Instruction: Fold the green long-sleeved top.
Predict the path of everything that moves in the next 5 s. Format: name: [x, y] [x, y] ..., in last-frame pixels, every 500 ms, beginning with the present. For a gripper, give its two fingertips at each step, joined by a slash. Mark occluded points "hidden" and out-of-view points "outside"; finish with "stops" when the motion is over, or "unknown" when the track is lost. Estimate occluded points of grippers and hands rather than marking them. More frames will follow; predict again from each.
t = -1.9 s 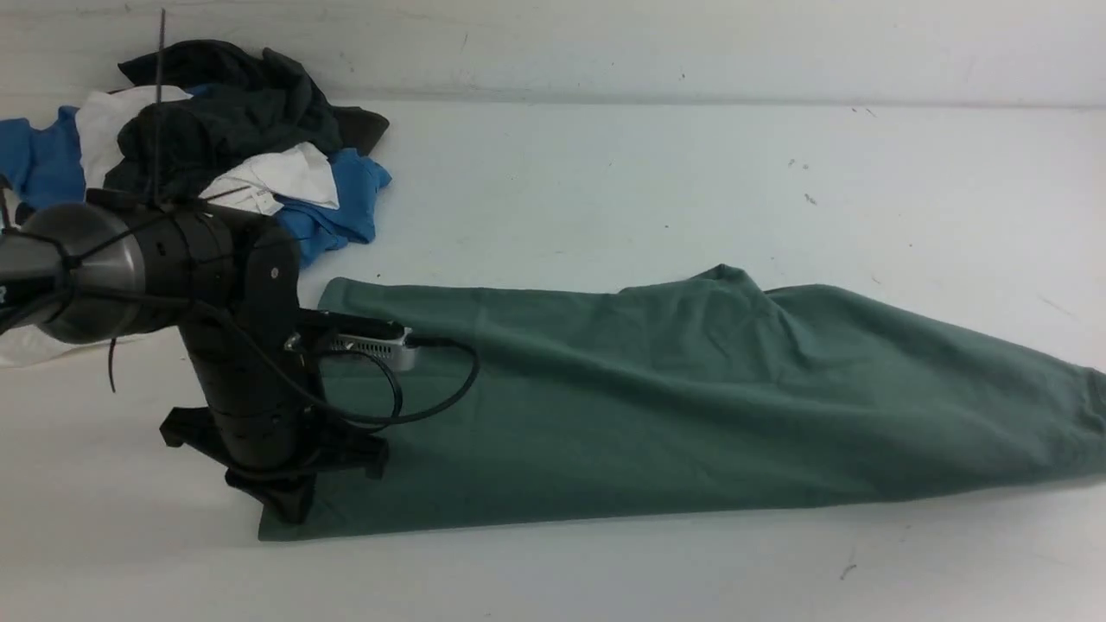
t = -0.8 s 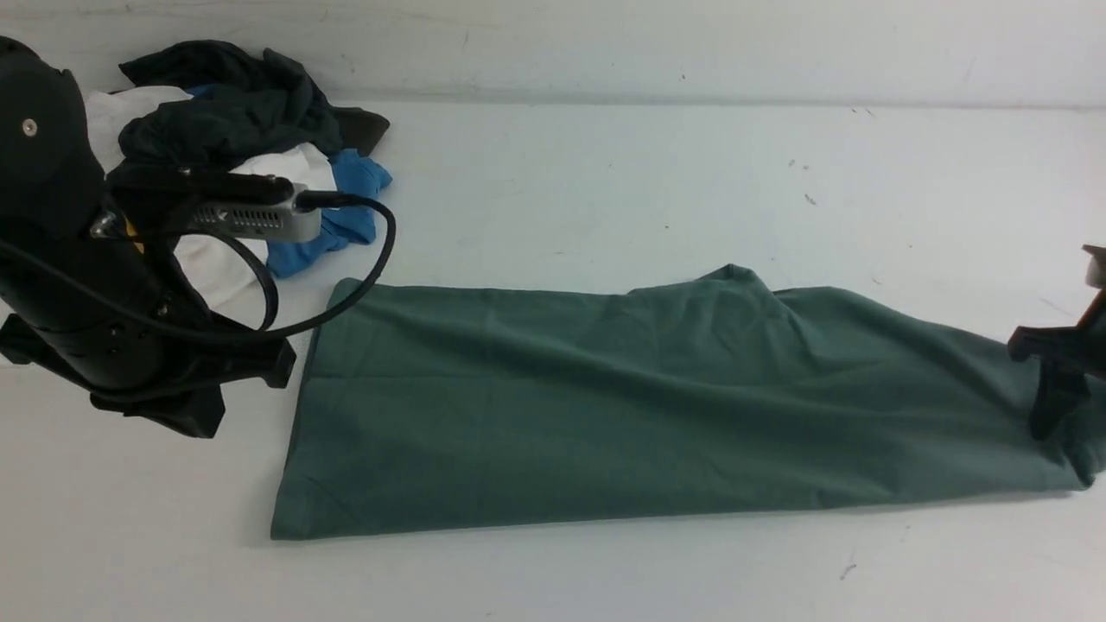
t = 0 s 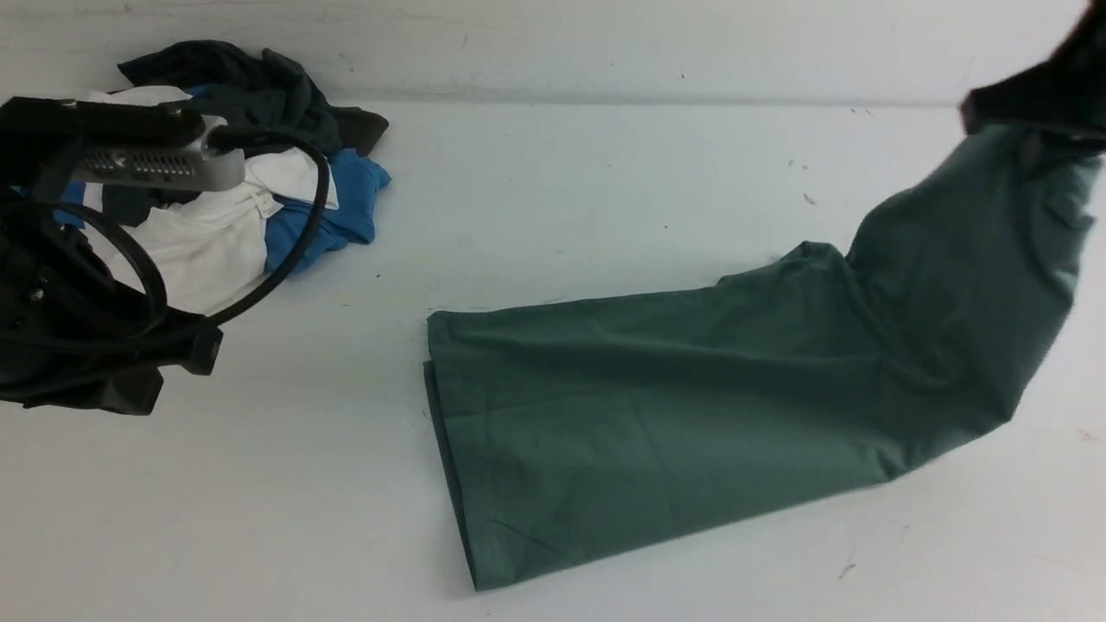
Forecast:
green long-sleeved top: [767, 378] [638, 425] [622, 435] [623, 432] [624, 430] [624, 430] [620, 428] [601, 427] [570, 425] [567, 420] [562, 420]
robot's left gripper: [141, 396]/[141, 396] [137, 409]/[137, 409] [155, 412]/[155, 412] [169, 395]/[169, 395] [372, 431]/[373, 431] [416, 440]/[469, 442] [453, 425]/[459, 425] [444, 342]/[450, 344] [378, 382]/[385, 383] [371, 385]/[377, 386] [369, 385]/[377, 386]
robot's right gripper: [1044, 170]/[1053, 169] [612, 326]/[620, 324] [455, 447]/[495, 442] [530, 297]/[584, 272] [784, 284]/[784, 284] [799, 315]/[799, 315] [774, 306]/[774, 306] [686, 277]/[693, 275] [633, 335]/[670, 310] [553, 322]/[587, 291] [541, 375]/[565, 339]

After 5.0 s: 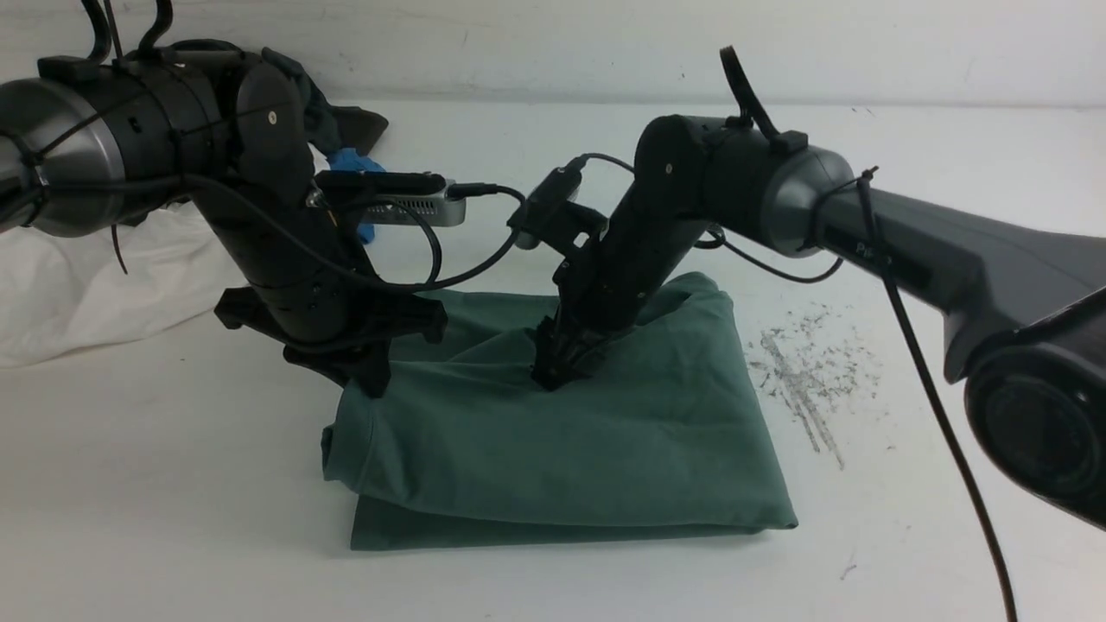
green long-sleeved top: [562, 420] [562, 420] [525, 394] [496, 378] [471, 383] stops
robot's left gripper: [369, 385]/[377, 386] [370, 387]/[377, 387] [353, 306]/[360, 306] [316, 339]/[323, 340] [286, 361]/[293, 361] [238, 356]/[281, 361] [237, 292]/[244, 294] [283, 388]/[283, 388] [280, 401]/[280, 401] [366, 282]/[366, 282] [482, 304]/[482, 304]
robot's right gripper: [541, 375]/[565, 339] [565, 367]/[566, 365] [544, 249]/[545, 247] [522, 257]/[523, 256] [514, 261]/[525, 248] [546, 232]/[583, 196] [621, 274]/[626, 269] [608, 369]/[608, 369] [617, 372]/[617, 372] [611, 373]/[611, 373] [604, 375]/[604, 375]

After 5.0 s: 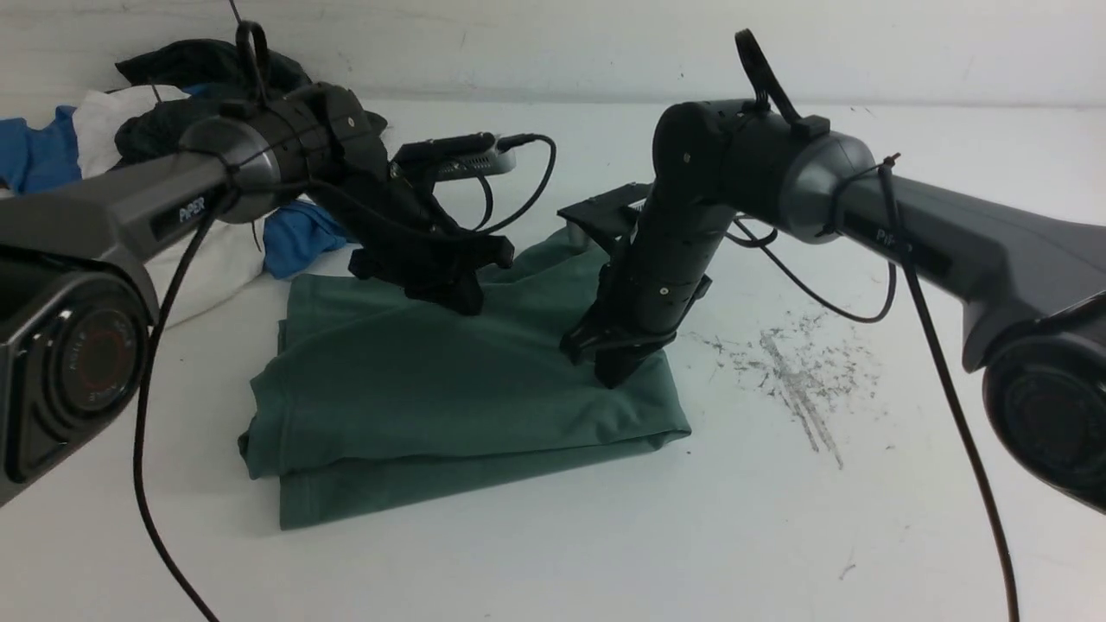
green long-sleeved top: [463, 380] [463, 380] [467, 378] [542, 393] [677, 452] [682, 455] [683, 456] [679, 457] [662, 464] [632, 473] [624, 475]
robot's left gripper: [482, 304]/[482, 304] [448, 257]/[448, 257] [311, 161]/[311, 161] [186, 378]/[186, 378] [173, 461]/[173, 461] [335, 443]/[335, 443] [422, 393]/[460, 397] [470, 434]/[501, 435] [476, 454]/[478, 454] [411, 473]/[420, 474] [357, 472]/[403, 476]
robot's right gripper: [604, 375]/[604, 375] [604, 375]/[604, 375] [618, 387]/[618, 387] [692, 415]/[692, 415] [854, 530]/[854, 530] [921, 423]/[921, 423] [995, 394]/[995, 394] [1001, 504]/[1002, 504] [995, 495]/[996, 495] [979, 468]/[980, 468] [993, 456]/[994, 455]

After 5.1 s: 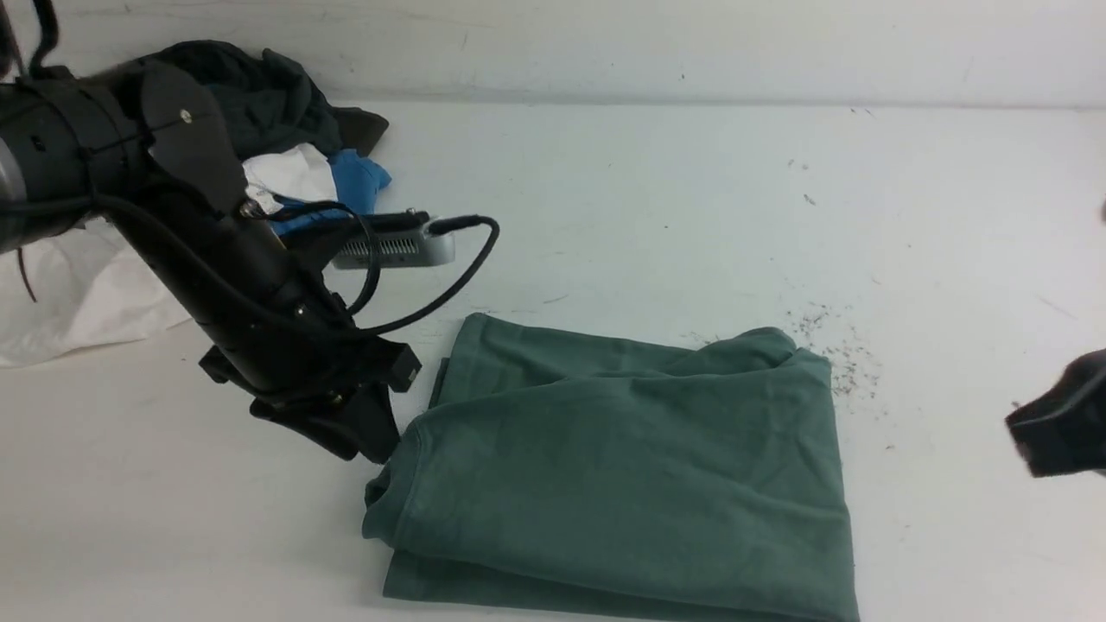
robot's left gripper: [360, 456]/[389, 459] [283, 312]/[283, 312] [236, 448]/[236, 448] [228, 441]/[228, 441] [275, 457]/[275, 457] [278, 456]/[278, 456] [115, 524]/[115, 524] [2, 618]/[2, 618] outside stops
robot's right gripper: [1023, 437]/[1023, 437] outside outside outside outside outside outside outside outside outside outside

